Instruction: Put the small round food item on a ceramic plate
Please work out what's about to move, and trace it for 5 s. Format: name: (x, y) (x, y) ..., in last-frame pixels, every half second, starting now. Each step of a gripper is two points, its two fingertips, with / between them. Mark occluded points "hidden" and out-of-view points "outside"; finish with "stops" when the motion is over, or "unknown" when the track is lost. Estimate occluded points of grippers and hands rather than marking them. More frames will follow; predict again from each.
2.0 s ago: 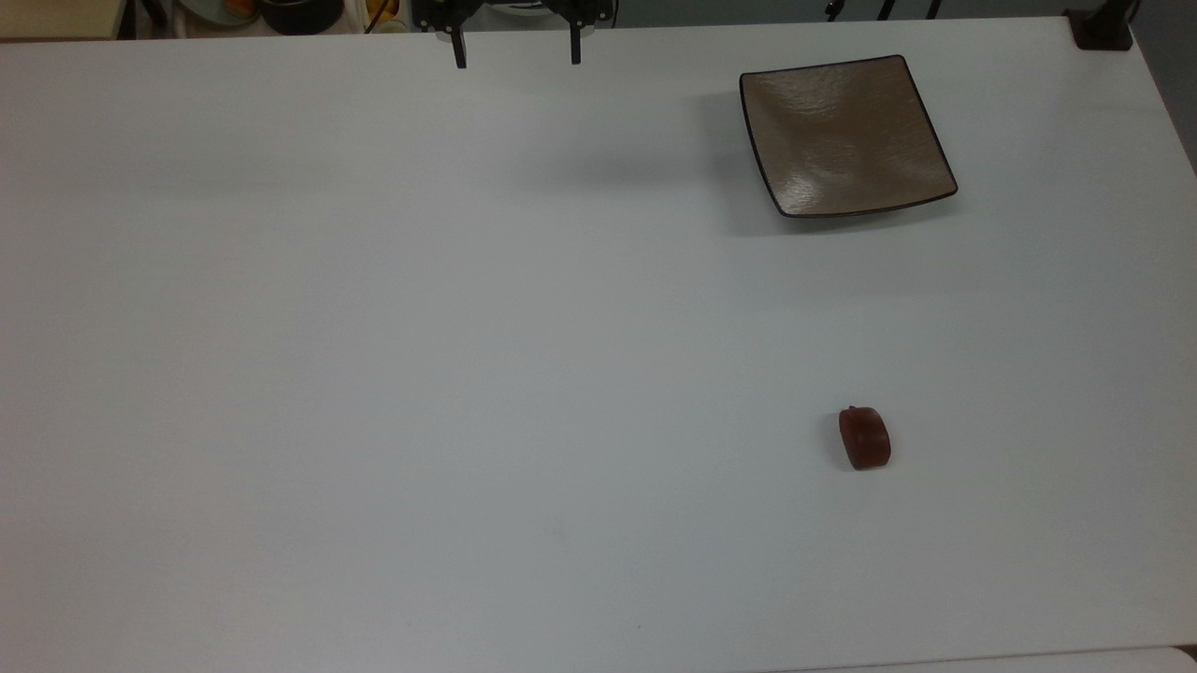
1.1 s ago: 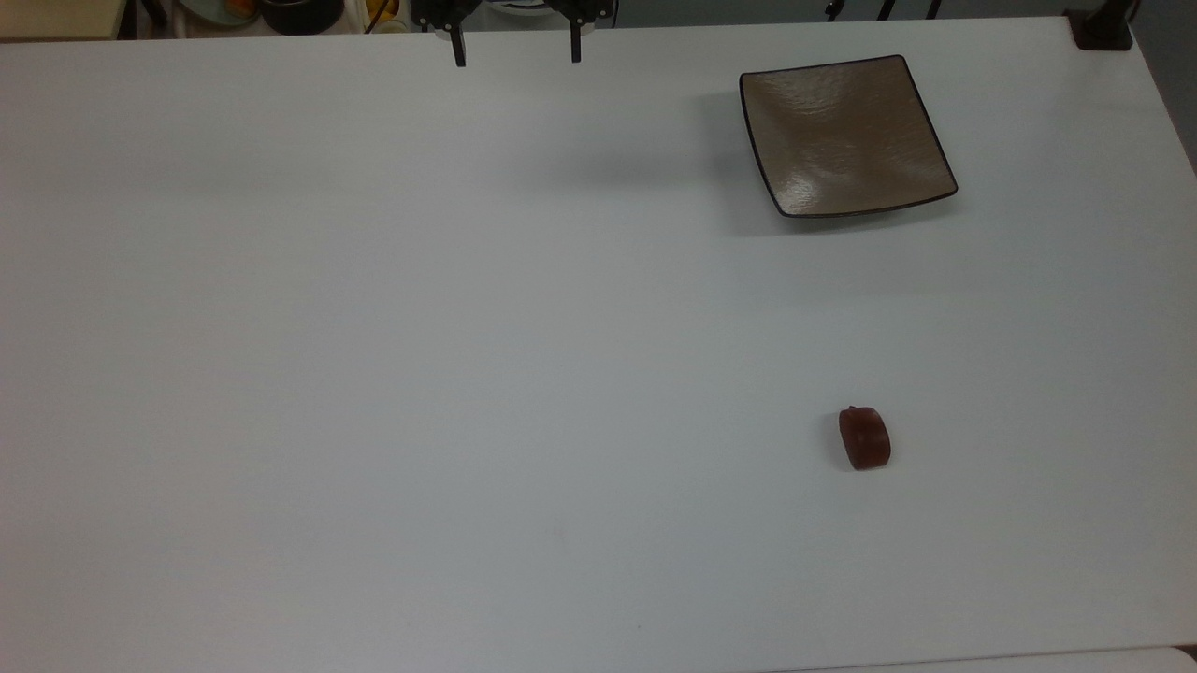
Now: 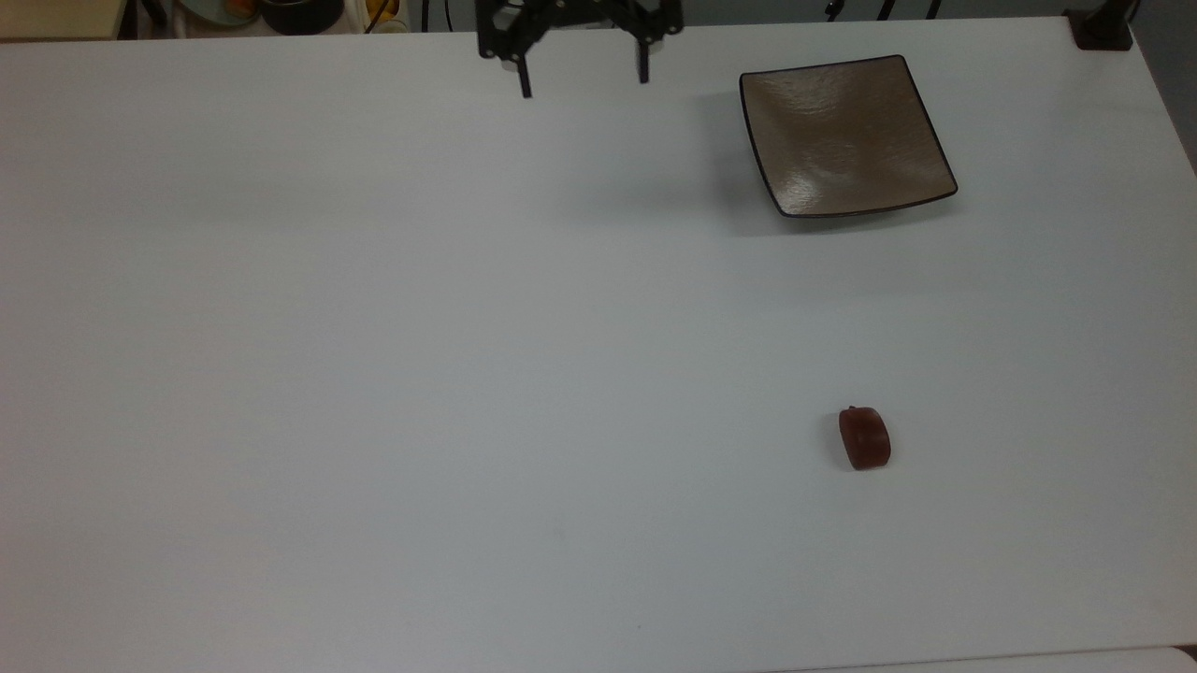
small reddish-brown food item: (864, 437) (864, 437) (864, 437) (864, 437) (864, 437) (864, 437) (864, 437) (865, 440) (876, 437) (894, 368) (873, 238)
gripper: (532, 89)/(638, 77) (670, 169)/(779, 152) (782, 283)/(890, 269) (827, 342)/(928, 329) (832, 393)/(924, 381) (827, 423)/(913, 410) (824, 433)/(897, 421) (842, 442)/(880, 435) (858, 442)/(882, 438) (882, 388)/(911, 384) (861, 272)/(892, 269)

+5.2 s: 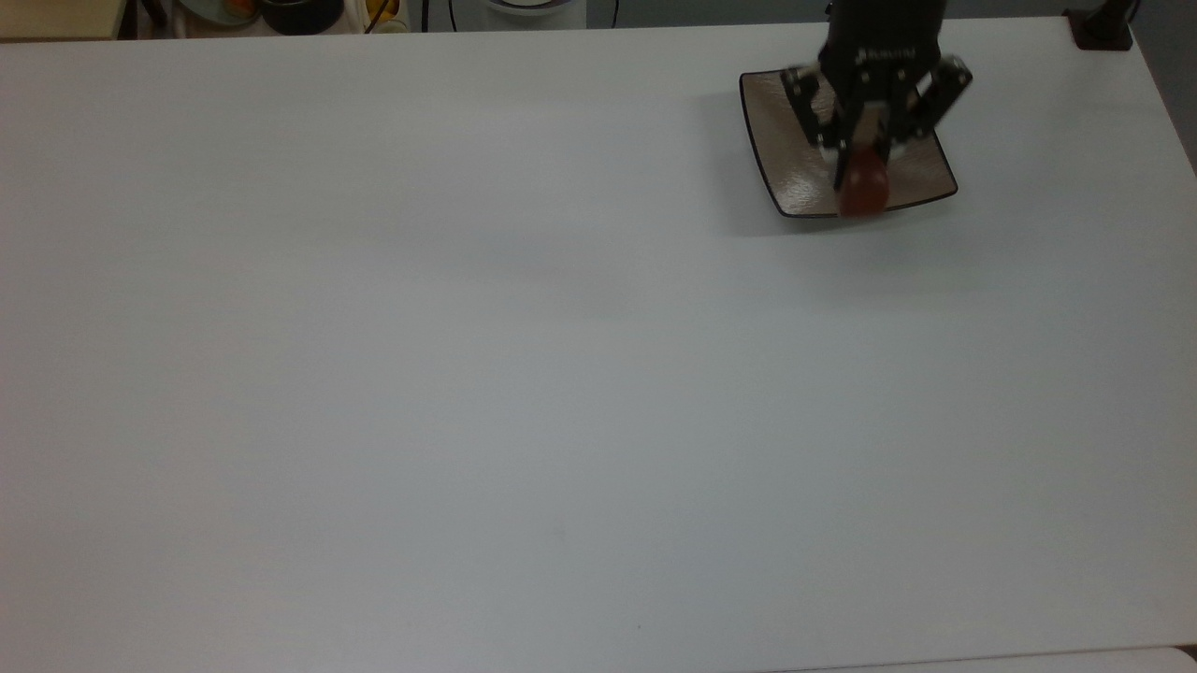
small reddish-brown food item: (864, 179) (840, 88) (840, 64) (851, 75) (855, 107) (854, 127) (844, 134) stops
gripper: (839, 186)/(872, 184) (816, 87)/(847, 83) (820, 62)/(850, 55) (839, 62)/(865, 54) (846, 114)/(870, 106) (844, 128)/(868, 121) (827, 132)/(882, 116) (821, 106)/(902, 88) (725, 13)/(828, 10) outside outside

